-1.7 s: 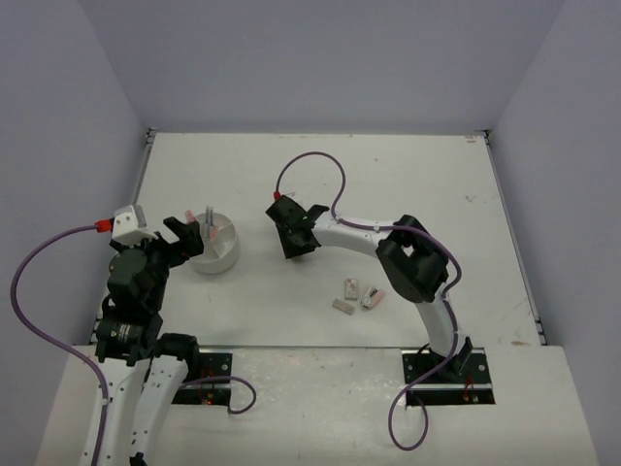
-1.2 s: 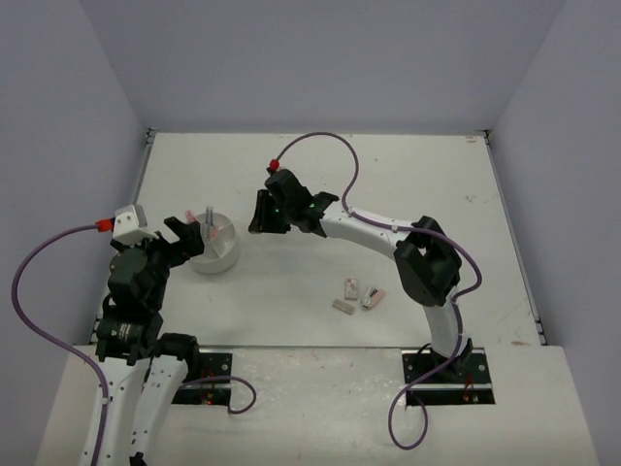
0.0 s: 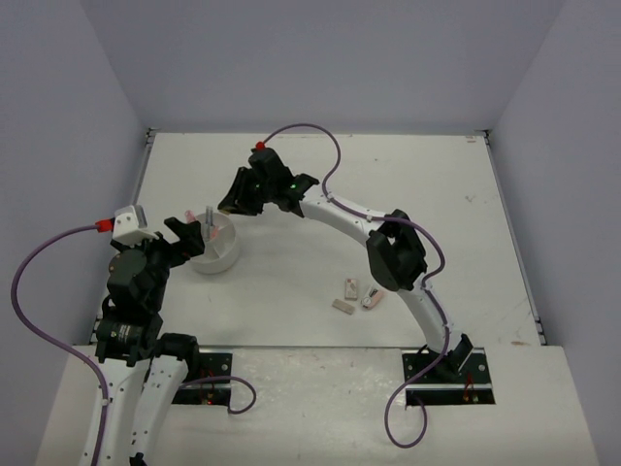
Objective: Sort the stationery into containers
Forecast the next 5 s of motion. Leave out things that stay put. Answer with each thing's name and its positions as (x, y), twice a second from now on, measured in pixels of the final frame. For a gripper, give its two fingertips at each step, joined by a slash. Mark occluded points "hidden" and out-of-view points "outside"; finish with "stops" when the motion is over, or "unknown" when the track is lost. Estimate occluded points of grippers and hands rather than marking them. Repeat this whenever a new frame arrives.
small yellow eraser: (224, 212) (223, 215) (221, 217) (221, 221) (224, 226) (229, 233) (231, 238) stops
grey rectangular eraser: (343, 307) (343, 307) (343, 307) (343, 307) (343, 307) (343, 307) (343, 307) (343, 307) (343, 309) (322, 294) (271, 252)
robot's right gripper: (221, 208)/(229, 211) (219, 212)/(227, 215) (218, 214)/(226, 217) (216, 215)/(228, 218) (225, 220)/(237, 224) (263, 217)/(277, 218) (330, 290)/(346, 283) (338, 300)/(349, 293) (335, 308)/(345, 300) (324, 303)/(328, 300) (242, 227)/(245, 226)

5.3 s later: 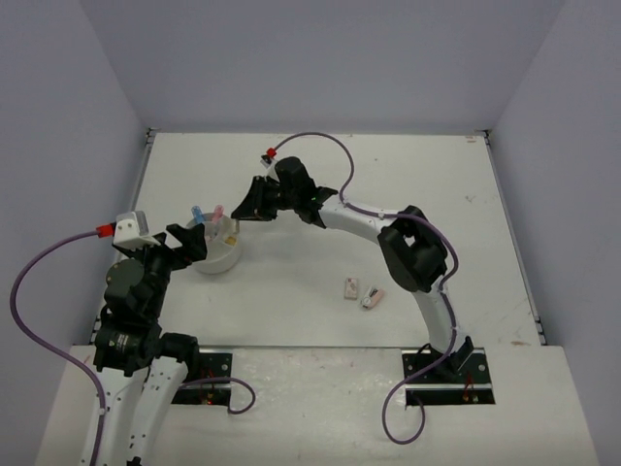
grey rectangular eraser: (237, 224) (227, 226) (227, 226) (227, 226) (227, 226) (225, 226) (226, 230) (230, 234) (231, 239) stops
robot's right gripper: (233, 217)/(236, 218) (226, 218)/(229, 219) (225, 217)/(228, 218) (226, 219)/(229, 220) (226, 217)/(229, 218) (223, 215)/(226, 215) (222, 219)/(231, 221) (234, 223)/(245, 225) (298, 225)/(315, 224) (355, 275)/(379, 273) (344, 288)/(364, 285)

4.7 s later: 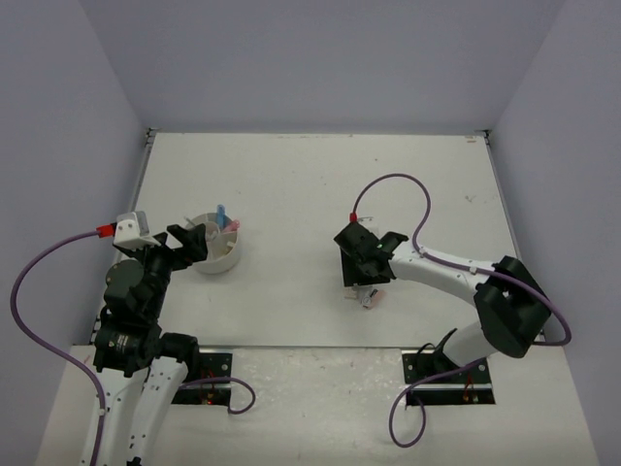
small white and red box: (351, 288) (351, 288) hidden (284, 285) (290, 275) (294, 270) (296, 268) hidden (149, 198) (166, 213) (178, 216)
robot's left gripper: (167, 232)/(202, 224) (168, 231)/(204, 225) (173, 233)/(206, 226) (242, 252)/(260, 243) (277, 260)/(295, 255) (290, 258)/(301, 256) (303, 260)/(305, 260) (288, 232)/(291, 232) (137, 183)/(140, 180) (164, 189)/(168, 188) (182, 200)/(185, 200)
robot's right gripper: (351, 281)/(373, 279) (345, 290)/(361, 288) (320, 298)/(328, 295) (279, 283)/(286, 276) (289, 282)/(297, 275) (292, 279)/(300, 273) (295, 274)/(304, 268) (287, 277)/(318, 257) (339, 261)/(371, 250) (341, 265)/(373, 254) (341, 266)/(373, 254)

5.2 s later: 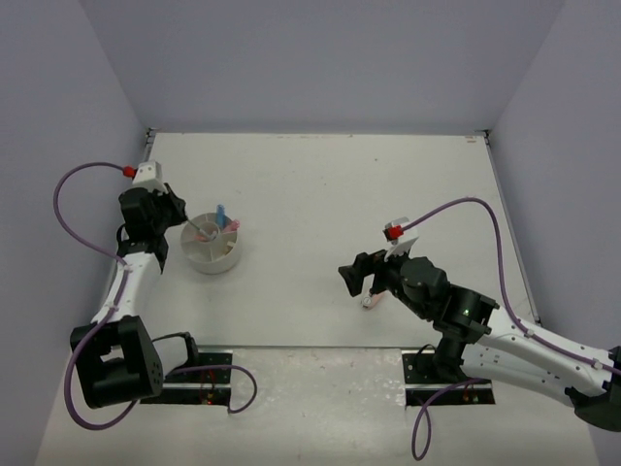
small white and red box: (182, 217) (189, 220) (194, 236) (193, 242) hidden hidden hidden hidden hidden hidden hidden
pink mini stapler: (373, 298) (373, 298) (373, 298) (373, 298) (373, 298) (373, 298) hidden hidden (284, 273) (257, 256) (241, 245)
robot's left gripper: (179, 203)/(182, 202) (186, 208)/(189, 207) (178, 216)/(193, 212) (150, 212)/(180, 193) (155, 229)/(188, 216) (169, 230)/(202, 220) (172, 231)/(205, 221) (191, 224)/(222, 221) (224, 232)/(244, 238) (238, 240)/(253, 248) (245, 244)/(249, 247)
robot's right gripper: (340, 267)/(371, 255) (338, 269)/(369, 256) (336, 270)/(367, 257) (333, 271)/(366, 261) (347, 283)/(375, 288) (357, 292)/(379, 300) (362, 296)/(373, 299) (314, 297)/(325, 291) (287, 288)/(296, 278) (253, 266)/(263, 256) (238, 260)/(248, 249)

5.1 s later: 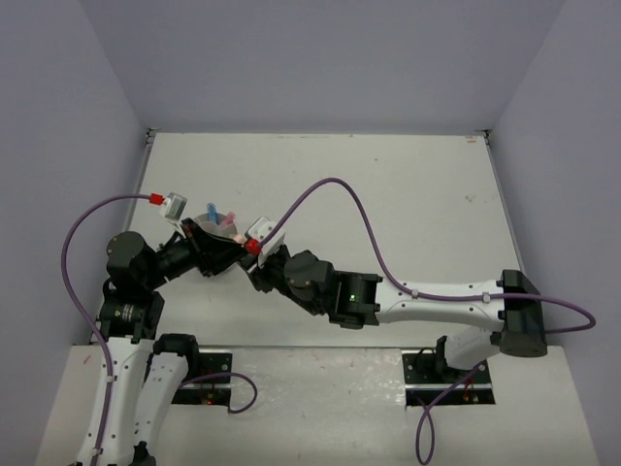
pink mini stapler: (241, 245) (214, 239) (197, 253) (199, 251) (202, 250) (207, 255) (210, 258) stops
robot's left gripper: (245, 243)/(249, 246) (219, 228)/(226, 227) (183, 252)/(189, 245) (186, 256)/(190, 248) (191, 251)/(195, 243) (191, 256)/(199, 238) (186, 249)/(204, 225) (144, 210)/(182, 198) (135, 218)/(176, 208) (132, 220)/(175, 210) (131, 223)/(173, 215)
robot's right gripper: (238, 259)/(247, 248) (247, 271)/(279, 245) (310, 269)/(345, 251) (320, 273)/(354, 256) (316, 278)/(349, 259) (315, 279)/(349, 260) (318, 277)/(352, 259) (380, 230)/(421, 225) (425, 193)/(469, 199) (481, 227)/(518, 239) (453, 238)/(493, 246)

